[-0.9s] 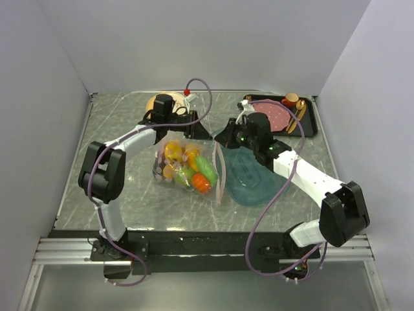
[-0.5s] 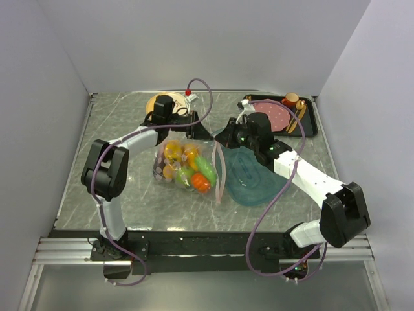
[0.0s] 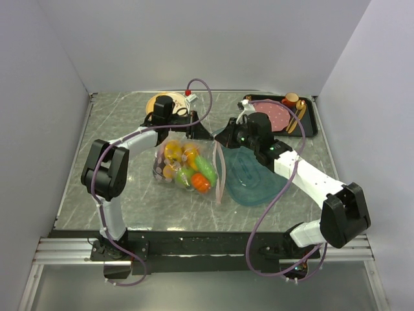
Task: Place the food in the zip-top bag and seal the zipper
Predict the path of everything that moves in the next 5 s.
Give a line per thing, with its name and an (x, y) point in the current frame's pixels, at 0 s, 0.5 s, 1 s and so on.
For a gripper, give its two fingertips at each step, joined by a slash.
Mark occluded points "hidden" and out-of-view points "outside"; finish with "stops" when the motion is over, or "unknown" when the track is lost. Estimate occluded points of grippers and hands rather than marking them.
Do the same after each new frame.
clear zip-top bag of toy food: (190, 167) (190, 167) (190, 167) (189, 166) (188, 168) (186, 174) (185, 172) (187, 173) (187, 172) (187, 168) (185, 164)
robot's left gripper: (214, 139)/(214, 139) (215, 138)/(215, 138) (214, 138)/(214, 138) (213, 136)/(213, 136) (205, 126)/(205, 126) (205, 125)/(209, 126) (214, 150)/(217, 152) (219, 152)/(219, 152) (219, 151)/(219, 151) (216, 142)/(216, 142) (210, 134)/(210, 134)
robot's right gripper: (216, 137)/(217, 137) (218, 141)/(219, 140) (217, 143)/(218, 143) (216, 146)/(217, 146) (216, 156)/(216, 155) (218, 163)/(219, 163) (217, 157)/(218, 157) (219, 158)/(219, 157) (219, 158)/(220, 158) (216, 157)/(217, 157) (214, 160)/(214, 160)

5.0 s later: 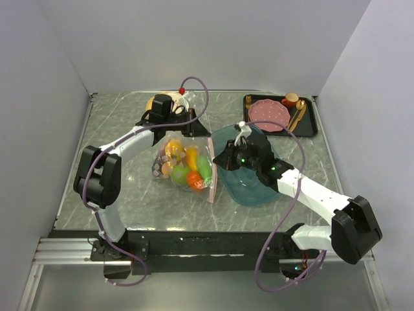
clear zip-top bag of toy food: (185, 163) (183, 159) (182, 156) (179, 156) (177, 156) (176, 159) (174, 164) stops
teal plastic tub: (248, 165) (248, 165) (248, 165) (248, 165) (248, 165) (248, 165) (248, 165) (248, 165) (248, 164) (245, 162) (235, 148)
robot's left gripper: (210, 134)/(210, 134) (204, 126)/(204, 126) (197, 120)/(197, 120) (191, 114)/(191, 114) (189, 119)/(189, 119) (187, 123)/(187, 123) (189, 134)/(189, 134) (190, 138)/(190, 138) (185, 139)/(190, 139) (181, 136)/(188, 135) (177, 136)/(187, 135)
robot's right gripper: (214, 161)/(214, 161) (212, 166)/(213, 166) (212, 172)/(212, 172) (212, 177)/(213, 176) (210, 181)/(211, 181) (212, 185)/(216, 184) (221, 169)/(227, 168) (244, 152)/(251, 153) (228, 151)/(235, 152) (212, 139)/(219, 141) (204, 123)/(212, 126)

